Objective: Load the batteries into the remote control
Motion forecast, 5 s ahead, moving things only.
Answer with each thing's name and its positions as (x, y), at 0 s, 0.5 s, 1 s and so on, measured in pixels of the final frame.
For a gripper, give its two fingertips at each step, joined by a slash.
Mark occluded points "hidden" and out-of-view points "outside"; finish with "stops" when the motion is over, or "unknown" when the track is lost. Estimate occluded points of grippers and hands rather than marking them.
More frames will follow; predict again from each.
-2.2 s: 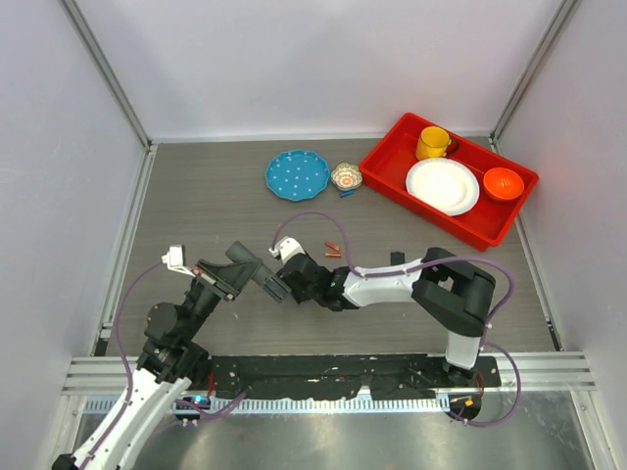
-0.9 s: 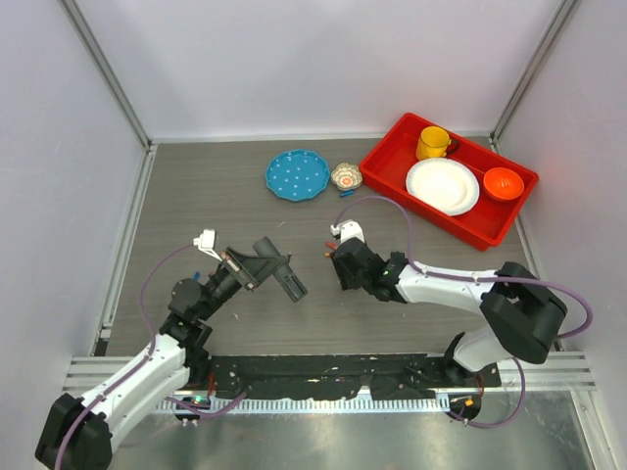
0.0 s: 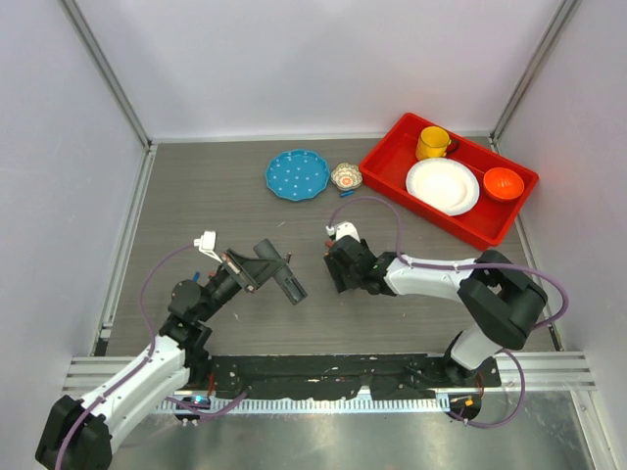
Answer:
robot's right gripper: (340, 280)/(361, 270) (339, 255)/(362, 256) (348, 266)/(365, 274) (350, 274)/(366, 281) (352, 275)/(359, 278) (352, 274)/(355, 275) (358, 276)/(364, 276) (354, 279)/(365, 277) (358, 281)/(367, 279) stops

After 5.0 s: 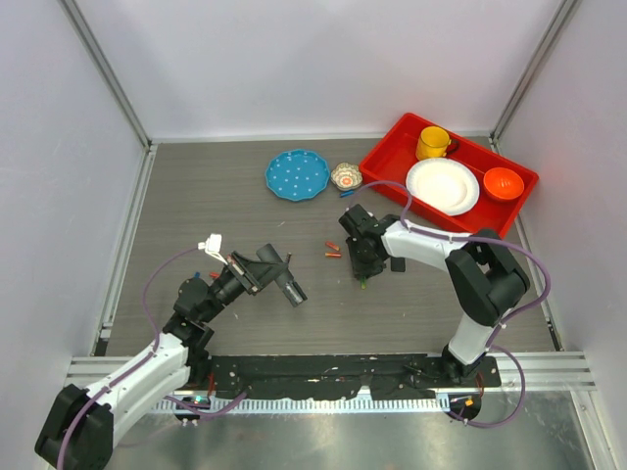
black remote control: (282, 275) (282, 275) (288, 272) (304, 264) (312, 263) stops
green battery: (362, 282) (362, 282) (363, 255) (345, 275) (331, 282) hidden hidden hidden hidden hidden hidden
robot's left gripper: (284, 264)/(285, 263) (284, 264)/(285, 263) (290, 262)/(291, 260) (309, 258)/(309, 256) (319, 252)/(319, 251) stops
robot's right gripper: (359, 277)/(367, 276) (362, 277)/(362, 277) (362, 245)/(363, 245) (338, 262)/(339, 262) (324, 268)/(325, 268) (320, 269)/(321, 268) (322, 272)/(322, 271) (320, 273)/(321, 273) (319, 278)/(319, 278) (316, 279)/(318, 278) (314, 280)/(320, 278)

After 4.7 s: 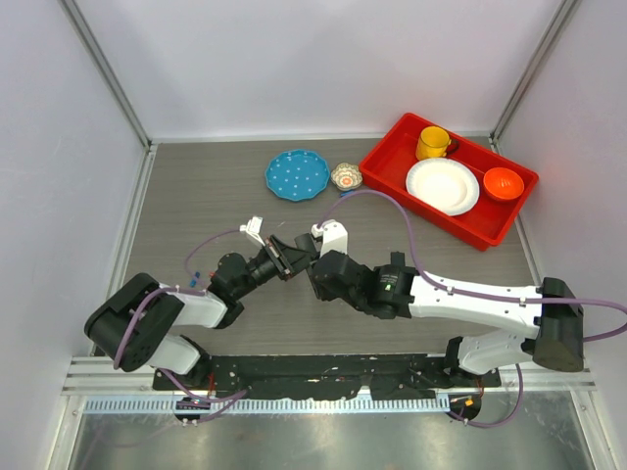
black remote control: (312, 266) (312, 264) (311, 262) (311, 261) (311, 260) (316, 255) stops
robot's left gripper: (318, 254)/(319, 253) (317, 252)/(318, 250) (317, 250)/(318, 248) (318, 250)/(318, 249) (318, 249)/(319, 247) (320, 245)/(320, 243) stops
robot's right gripper: (315, 279)/(319, 278) (313, 280)/(320, 277) (312, 279)/(323, 275) (307, 272)/(323, 266) (317, 261)/(337, 256) (330, 257)/(351, 264) (318, 260)/(334, 271) stops

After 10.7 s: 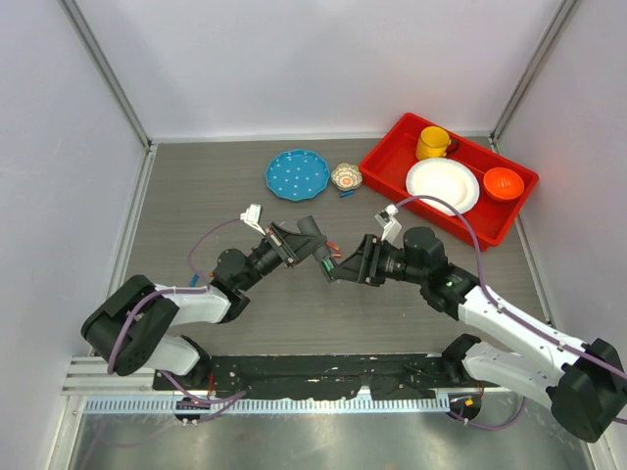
black remote control: (318, 249) (318, 249) (318, 249) (319, 249) (320, 249) (321, 250) (313, 256) (282, 247) (258, 245) (254, 248) (254, 249)
green battery: (327, 268) (327, 268) (327, 268) (328, 268) (329, 269) (330, 269) (321, 274) (292, 266) (271, 263) (268, 266) (268, 268)
robot's left gripper: (324, 237)/(324, 236) (324, 237)/(324, 236) (324, 238)/(324, 237) (325, 239)/(326, 238) (326, 239)/(326, 238) (326, 239)/(326, 238) (319, 243)/(319, 242) (283, 236)/(284, 234) (257, 235)/(257, 234) stops
robot's right gripper: (331, 272)/(340, 274) (331, 270)/(338, 272) (331, 270)/(335, 271) (330, 269)/(337, 272) (337, 262)/(344, 264) (350, 244)/(362, 244) (360, 252)/(378, 249) (353, 251)/(371, 248) (300, 255)/(317, 251) (288, 254)/(303, 251) (284, 259)/(297, 257)

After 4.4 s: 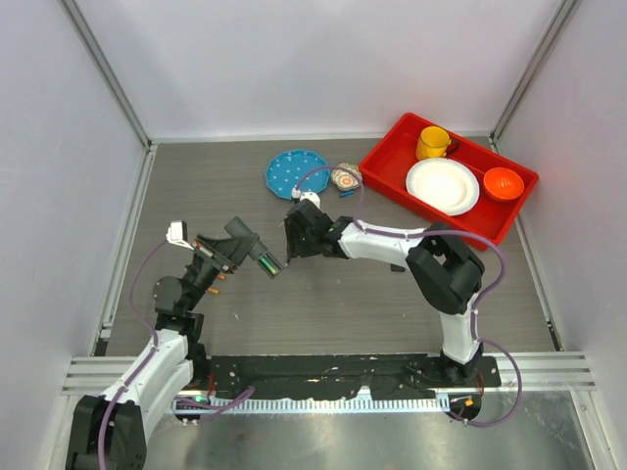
black remote control: (254, 248) (254, 249) (255, 250) (256, 251) (263, 254) (276, 254) (278, 255) stops
green battery: (268, 265) (268, 267) (268, 269) (269, 270) (274, 272) (284, 273) (285, 274) stops
black battery: (288, 260) (288, 260) (291, 260) (311, 262) hidden hidden (361, 277) (361, 277) (362, 277) hidden hidden
robot's left gripper: (255, 234)/(255, 234) (256, 236)/(256, 235) (257, 237)/(256, 236) (257, 238)/(256, 237) (266, 243)/(265, 241) (281, 243)/(281, 242) stops
robot's right gripper: (289, 252)/(304, 249) (284, 258)/(298, 256) (287, 258)/(293, 256) (304, 259)/(306, 258) (344, 258)/(346, 257) (358, 273)/(360, 272) (356, 276)/(366, 272) (353, 271)/(366, 267) (356, 279)/(367, 276) (358, 283)/(367, 281) (360, 283)/(366, 281)

